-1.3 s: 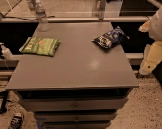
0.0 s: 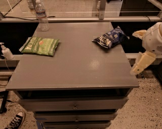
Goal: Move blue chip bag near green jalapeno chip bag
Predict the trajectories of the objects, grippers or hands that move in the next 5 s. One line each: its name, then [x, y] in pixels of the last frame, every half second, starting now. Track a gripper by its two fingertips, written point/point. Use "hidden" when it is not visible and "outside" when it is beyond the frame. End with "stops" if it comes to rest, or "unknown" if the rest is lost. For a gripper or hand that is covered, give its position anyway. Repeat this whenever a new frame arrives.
blue chip bag: [111, 38] [111, 38] [111, 37] [110, 36] [110, 34] [106, 35] [99, 35] [94, 34] [91, 33] [86, 29] [80, 27]
robot gripper: [132, 73]/[133, 34] [122, 60]/[127, 27] [115, 50]/[123, 24] [112, 42]/[117, 26] [113, 38]/[115, 29] [109, 35]/[110, 30] [102, 32]/[103, 28] [98, 31]/[99, 27] [95, 30]/[96, 26] [90, 27]/[91, 23] [84, 24]/[85, 21]

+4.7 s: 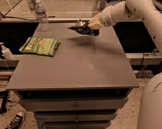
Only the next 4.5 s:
blue chip bag: [85, 28] [79, 27] [73, 29] [66, 32] [60, 34] [58, 35] [58, 36] stops
robot gripper: [88, 26]/[89, 22] [82, 25]/[83, 21] [77, 26]/[77, 23] [70, 29]/[71, 25] [64, 31]/[65, 27] [62, 34]/[63, 28] [61, 39]/[63, 27] [66, 42]/[71, 23] [72, 45]/[79, 19] [85, 44]/[94, 18]

